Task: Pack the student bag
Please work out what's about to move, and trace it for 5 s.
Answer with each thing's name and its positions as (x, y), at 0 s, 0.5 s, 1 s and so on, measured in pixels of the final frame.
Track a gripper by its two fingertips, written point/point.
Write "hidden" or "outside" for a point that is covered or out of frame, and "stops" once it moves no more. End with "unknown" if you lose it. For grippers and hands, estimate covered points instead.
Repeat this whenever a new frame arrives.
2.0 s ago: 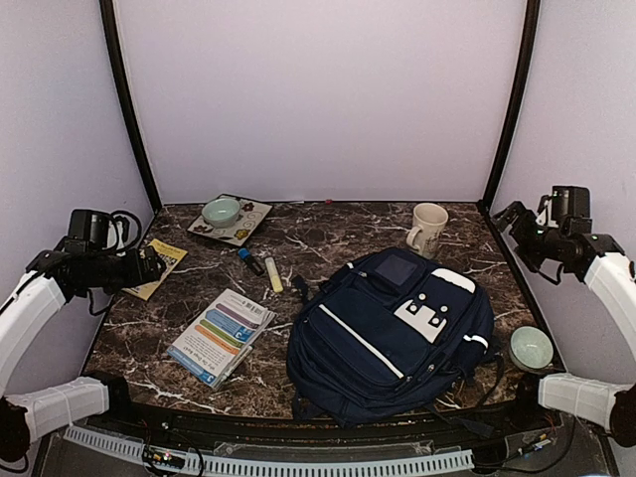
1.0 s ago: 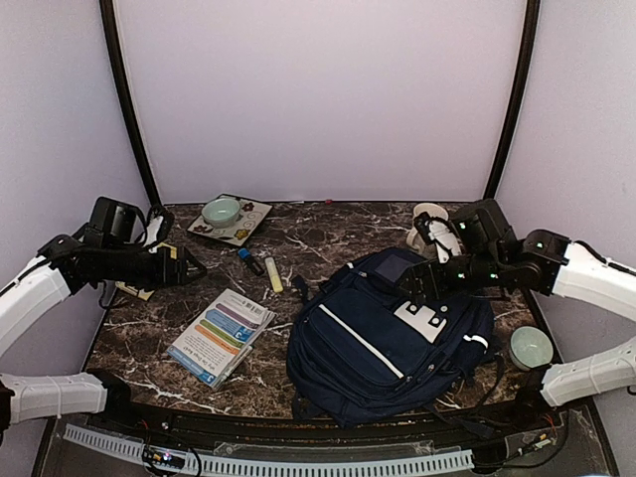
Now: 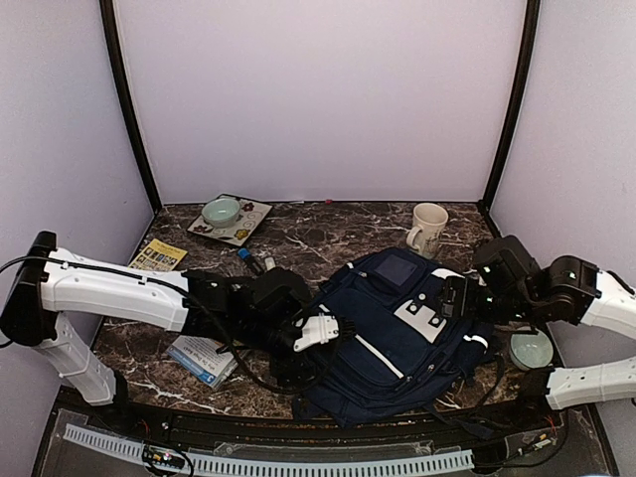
navy blue backpack: (388, 334) (388, 334) (388, 334) (372, 324) (360, 317) (358, 315) (358, 315) (359, 314) (362, 311) (359, 307) (352, 300)
robot's left gripper: (317, 341)/(322, 380) (331, 311)/(333, 352) (308, 315)/(316, 359) (296, 335)/(310, 371) (304, 308)/(322, 343) (347, 317)/(351, 356) (357, 337)/(351, 367) (359, 347)/(358, 351) (373, 320)/(373, 323) (361, 287)/(362, 290) (353, 271)/(354, 273)
robot's right gripper: (435, 297)/(475, 305) (452, 321)/(492, 337) (451, 332)/(486, 349) (429, 323)/(458, 333) (405, 295)/(441, 302) (433, 300)/(470, 308) (446, 305)/(482, 320) (449, 306)/(484, 321) (449, 302)/(482, 317) (437, 295)/(467, 307) (431, 306)/(456, 314)

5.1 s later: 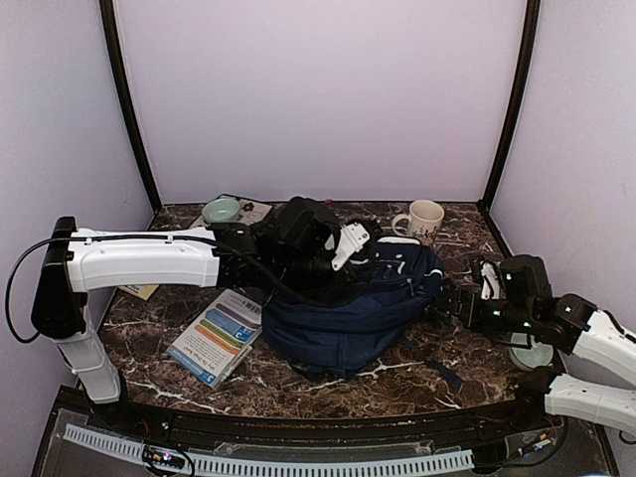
navy blue backpack: (350, 298) (340, 292) (334, 288) (334, 286) (334, 288) (333, 289) (330, 290) stops
robot's left gripper: (351, 269)/(353, 271) (336, 245)/(338, 246) (333, 240)/(335, 242) (334, 237)/(336, 238) (336, 238)/(338, 240) (335, 241)/(338, 242) (335, 244)/(337, 245) (335, 244)/(336, 245) (341, 247)/(342, 249) (338, 248)/(340, 249) (333, 244)/(335, 246)
robot's right gripper: (432, 308)/(457, 315) (425, 314)/(446, 318) (415, 309)/(428, 308) (411, 298)/(424, 294) (402, 294)/(415, 288) (403, 293)/(412, 288) (405, 294)/(407, 292) (409, 301)/(409, 301) (401, 305)/(401, 305) (408, 305)/(424, 300) (409, 302)/(421, 293)

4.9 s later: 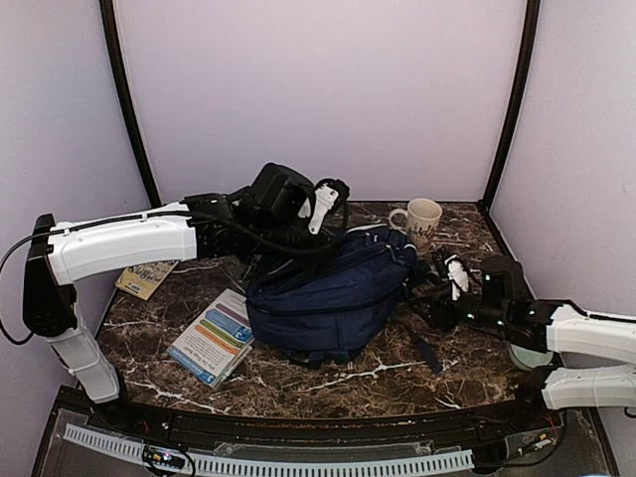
navy blue backpack: (329, 292) (327, 294) (326, 295) (326, 296) (325, 296) (326, 295) (330, 294) (331, 294) (334, 293) (337, 294) (343, 295)
robot's left gripper: (334, 245)/(336, 246) (333, 247)/(335, 248) (332, 247)/(334, 249) (332, 250)/(333, 251) (331, 251)/(333, 252) (330, 248)/(332, 249) (342, 250)/(343, 252) (344, 252)/(346, 253) (351, 250)/(353, 251) (336, 258)/(347, 266) (296, 267)/(313, 294)
robot's right gripper: (410, 304)/(423, 294) (404, 306)/(415, 295) (399, 309)/(409, 296) (400, 299)/(404, 293) (399, 293)/(399, 293) (406, 292)/(406, 292) (404, 303)/(404, 303) (392, 305)/(392, 305) (380, 312)/(380, 311) (389, 312)/(390, 312) (406, 312)/(407, 311)

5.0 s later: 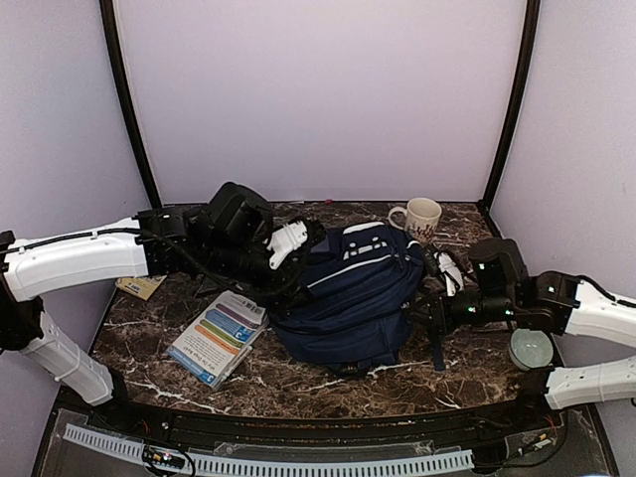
navy blue backpack: (344, 295) (347, 297) (349, 297) (350, 297) (351, 299) (352, 299) (354, 300) (354, 301) (355, 301) (358, 296) (360, 295)
robot's left gripper: (295, 268)/(311, 296) (291, 277)/(303, 306) (298, 286)/(305, 317) (298, 283)/(306, 313) (301, 290)/(309, 322) (317, 279)/(318, 280) (311, 283)/(319, 313) (315, 302)/(321, 332) (329, 315)/(331, 325) (332, 301)/(333, 304) (338, 291)/(340, 294)
robot's right gripper: (407, 312)/(408, 312) (410, 314)/(411, 313) (411, 316)/(412, 316) (412, 317)/(412, 317) (416, 318)/(417, 318) (419, 317)/(420, 316) (425, 313)/(425, 313) (425, 315)/(426, 315) (428, 316)/(428, 316) (429, 315)/(429, 315) (425, 320)/(426, 320)

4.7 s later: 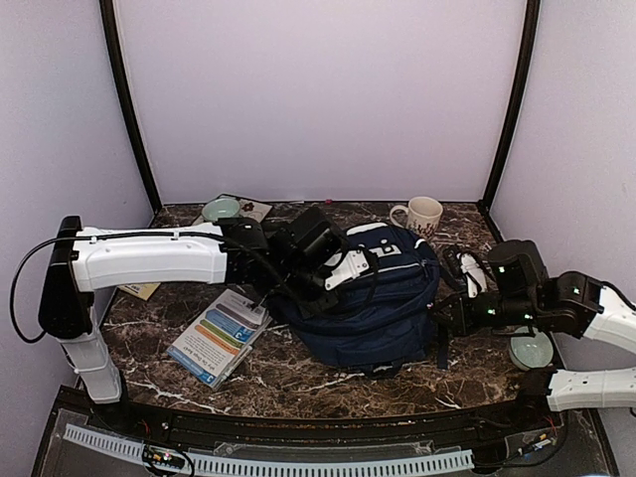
robot's left gripper: (335, 292)/(336, 295) (339, 286)/(341, 289) (341, 294)/(343, 296) (343, 301)/(345, 303) (345, 304)/(347, 306) (347, 298)/(349, 300) (356, 295)/(358, 297) (352, 300)/(355, 302) (336, 288)/(339, 289) (319, 282)/(321, 283) (318, 280)/(321, 281)
robot's right gripper: (430, 314)/(430, 314) (422, 319)/(422, 319) (415, 327)/(416, 327) (411, 343)/(412, 343) (407, 361)/(407, 361) (390, 366)/(391, 366) (376, 365)/(377, 365) (353, 369)/(353, 369) (337, 397)/(354, 362) (380, 362)/(392, 331) (339, 350)/(353, 327)

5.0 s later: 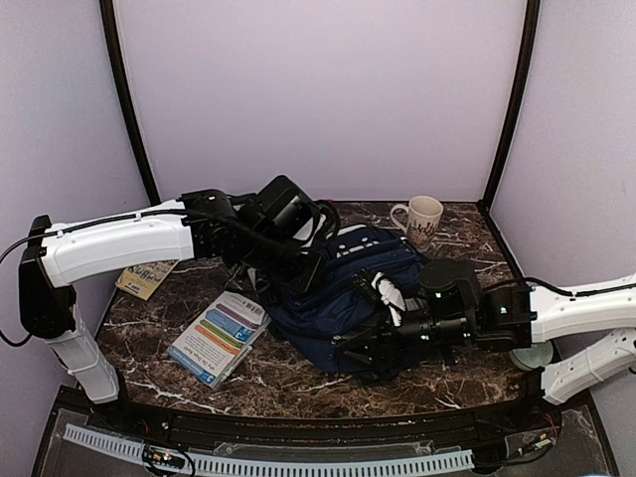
navy blue backpack: (349, 300) (346, 297) (343, 298) (339, 298) (336, 296) (336, 293) (339, 291) (340, 292) (342, 293) stops
robot's left gripper: (318, 280)/(321, 281) (315, 274)/(318, 275) (303, 269)/(315, 272) (246, 236)/(292, 240) (249, 296)/(281, 301) (249, 313)/(278, 321) (267, 319)/(292, 329) (286, 322)/(294, 325) (282, 317)/(284, 318) (268, 312)/(270, 313) (266, 316)/(268, 317)
robot's right gripper: (338, 351)/(351, 328) (332, 321)/(340, 310) (324, 304)/(324, 304) (309, 304)/(309, 303) (299, 295)/(300, 295) (295, 286)/(295, 286) (294, 287)/(294, 287) (295, 292)/(295, 292) (302, 290)/(302, 290) (315, 287)/(315, 287) (324, 289)/(324, 288)

